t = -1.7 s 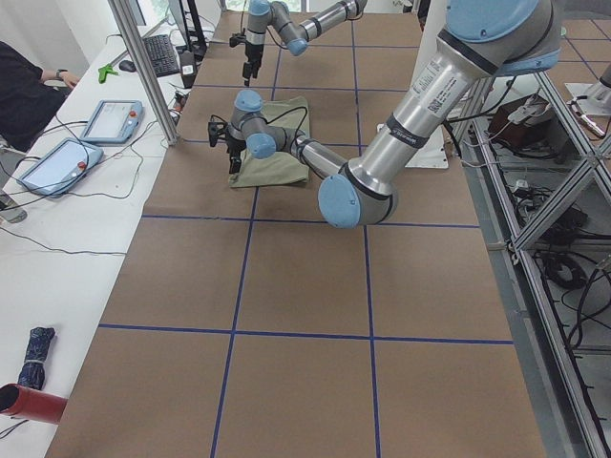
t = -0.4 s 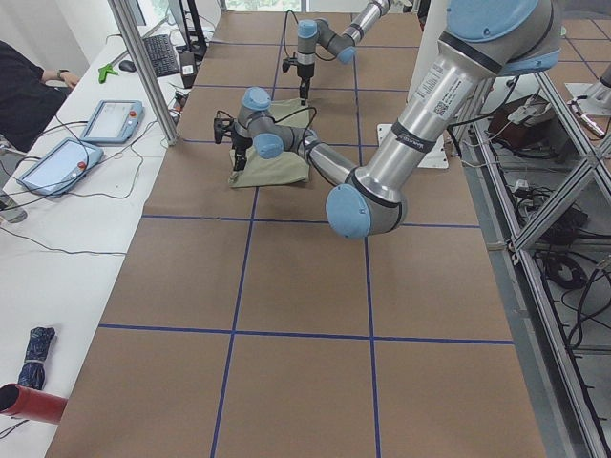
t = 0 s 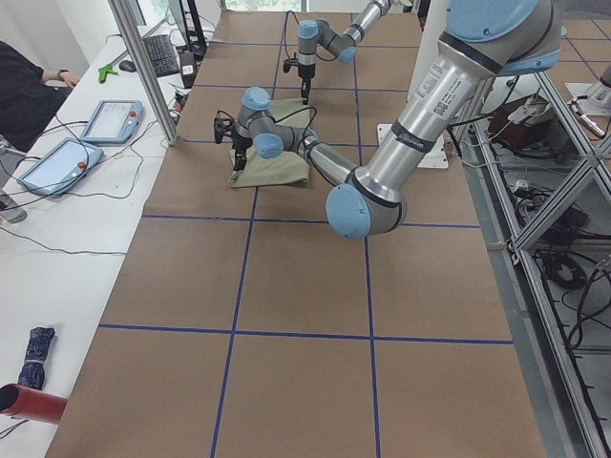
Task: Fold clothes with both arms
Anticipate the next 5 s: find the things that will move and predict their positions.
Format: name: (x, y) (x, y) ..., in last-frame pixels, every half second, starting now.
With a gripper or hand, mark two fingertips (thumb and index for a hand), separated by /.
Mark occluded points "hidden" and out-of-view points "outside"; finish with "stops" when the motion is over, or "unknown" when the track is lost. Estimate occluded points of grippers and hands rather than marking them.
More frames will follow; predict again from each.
olive green shirt: (273, 143) (288, 134) (302, 127) (315, 123) (328, 119) (334, 117) (334, 117) (329, 120) (322, 124) (316, 127) (306, 131)
robot's left gripper: (236, 170)/(235, 150) (236, 168)/(235, 148) (236, 164)/(235, 144) (238, 159)/(237, 138) (276, 150)/(274, 130) (324, 158)/(316, 141) (335, 161)/(327, 147) (331, 156)/(330, 154) (314, 155)/(314, 155) (275, 157)/(275, 157) (239, 154)/(239, 153)
robot's right gripper: (306, 105)/(306, 103) (319, 100)/(319, 99) (357, 93)/(357, 93) (388, 91)/(387, 90) (364, 88)/(363, 82) (333, 73)/(335, 68) (327, 69)/(329, 65) stops

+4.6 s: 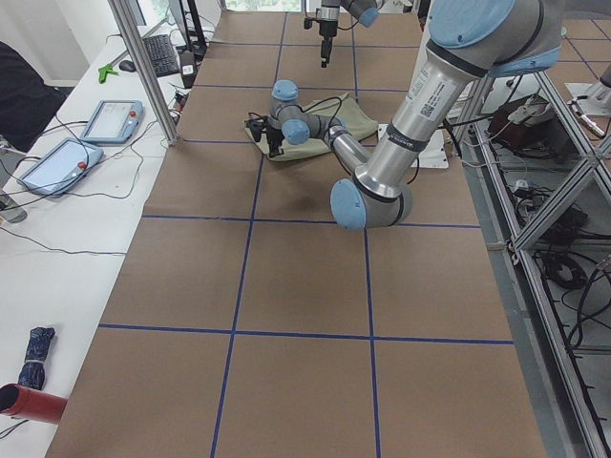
olive green shirt: (314, 128) (304, 132) (294, 135) (283, 139) stops
human hand on the left: outside outside outside outside outside (35, 137)/(32, 146) (35, 137)/(32, 146) (30, 137)/(29, 146) (20, 136)/(21, 147) (28, 134)/(28, 144) (36, 133)/(34, 140)
robot's left gripper: (266, 158)/(266, 157) (233, 150)/(233, 150) (221, 145)/(221, 144) (214, 156)/(215, 140) (226, 161)/(228, 140) (243, 143)/(246, 121) (246, 139)/(250, 116) stops
robot's right gripper: (324, 69)/(327, 65) (323, 69)/(326, 65) (322, 71)/(325, 67) (318, 74)/(321, 70) (302, 88)/(305, 81) (289, 103)/(290, 92) (287, 115)/(287, 103) (292, 124)/(291, 111) (294, 125)/(294, 111) stops

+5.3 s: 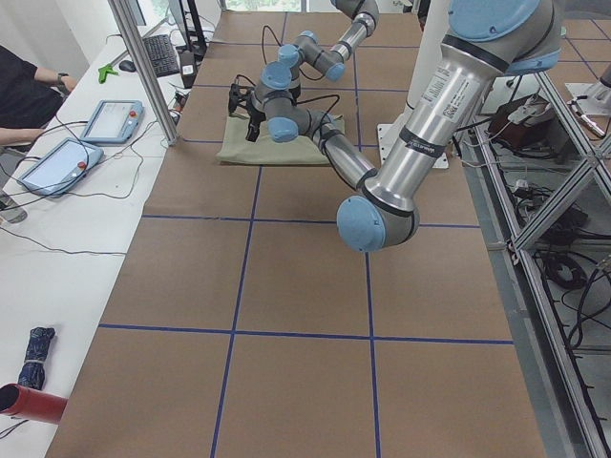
robot's left gripper: (249, 139)/(252, 117) (249, 139)/(252, 116) (250, 139)/(253, 116) (251, 140)/(254, 117) (251, 140)/(254, 118) (251, 140)/(254, 118) (251, 141)/(254, 119) (251, 140)/(254, 118) (251, 139)/(254, 117) (265, 143)/(266, 121) (306, 152)/(300, 131)
robot's right gripper: (294, 121)/(295, 106) (292, 116)/(294, 102) (294, 109)/(296, 94) (293, 106)/(295, 92) (296, 110)/(297, 95) (304, 116)/(305, 101) (311, 114)/(311, 99) (320, 114)/(319, 99) (322, 114)/(322, 98) (326, 105)/(324, 91) (328, 100)/(327, 87)

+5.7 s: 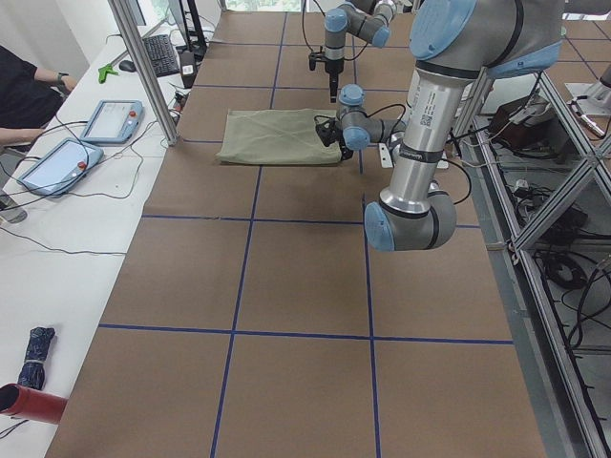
human hand on the right: (71, 90)/(76, 90) (71, 90)/(76, 90) (71, 90)/(76, 90) (71, 90)/(76, 90) (71, 90)/(76, 90) (54, 94)/(61, 95) (34, 100)/(41, 101) (13, 105)/(22, 108) (10, 106)/(18, 109) stops
robot's left gripper: (343, 160)/(334, 144) (343, 161)/(335, 148) (341, 163)/(333, 150) (339, 163)/(333, 153) (336, 158)/(335, 156) (337, 153)/(336, 151) (338, 152)/(337, 150) stops
robot's right gripper: (334, 103)/(334, 92) (334, 103)/(334, 92) (334, 104)/(334, 92) (334, 104)/(334, 92) (335, 104)/(335, 92) (343, 112)/(347, 100) (341, 119)/(351, 108) (337, 123)/(348, 113) (335, 127)/(347, 118) stops

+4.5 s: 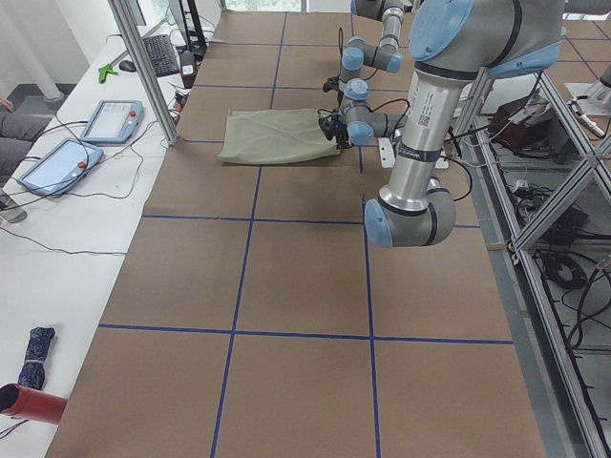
olive green shirt: (281, 136) (281, 136) (282, 136) (291, 136) (300, 136) (302, 137) (298, 137) (293, 137) (287, 137) (283, 136) (282, 136)
robot's left gripper: (338, 149)/(337, 147) (339, 148)/(338, 146) (339, 148)/(338, 146) (340, 147)/(339, 145) (355, 141)/(354, 139) (364, 134)/(363, 132) (336, 128)/(335, 126) (304, 133)/(303, 131) (275, 129)/(275, 126) (248, 145)/(243, 130) (243, 161)/(237, 141)
robot's right gripper: (337, 128)/(348, 118) (339, 128)/(347, 121) (340, 124)/(340, 124) (340, 121)/(341, 121) (357, 115)/(358, 115) (361, 111)/(361, 111) (336, 103)/(337, 103) (302, 105)/(303, 104) (273, 108)/(274, 108) (253, 111)/(263, 109) (251, 106)/(265, 102)

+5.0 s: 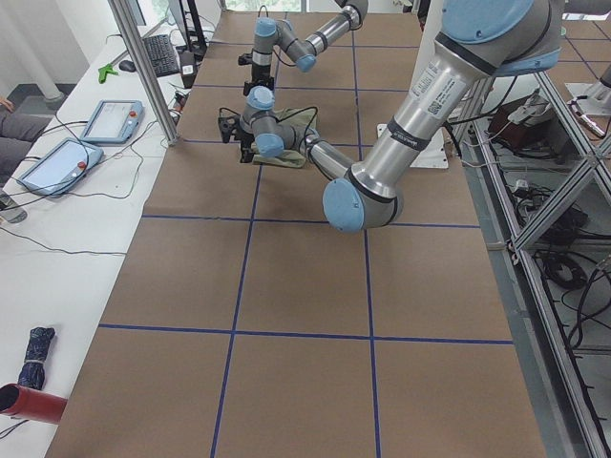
human hand on the right: (8, 108)/(13, 111) (8, 108)/(13, 111) (8, 108)/(13, 111) (8, 108)/(13, 111) (8, 108)/(13, 111) (8, 108)/(13, 111) (8, 108)/(13, 111) (10, 109)/(16, 111) (18, 111)/(27, 113) (26, 114)/(37, 115) (38, 112)/(49, 112)
robot's left gripper: (242, 162)/(237, 142) (234, 182)/(234, 160) (234, 190)/(234, 168) (234, 191)/(235, 169) (235, 191)/(235, 169) (235, 190)/(236, 168) (235, 188)/(235, 166) (230, 199)/(233, 176) (209, 261)/(221, 236) (214, 337)/(236, 310) (224, 351)/(245, 323)
robot's right gripper: (251, 106)/(265, 102) (255, 113)/(268, 107) (257, 120)/(269, 112) (259, 124)/(270, 115) (264, 121)/(265, 120) (260, 114)/(262, 113) (250, 110)/(262, 102) (249, 82)/(258, 72) (266, 56)/(269, 45) (286, 30)/(285, 21) (293, 23)/(291, 14)

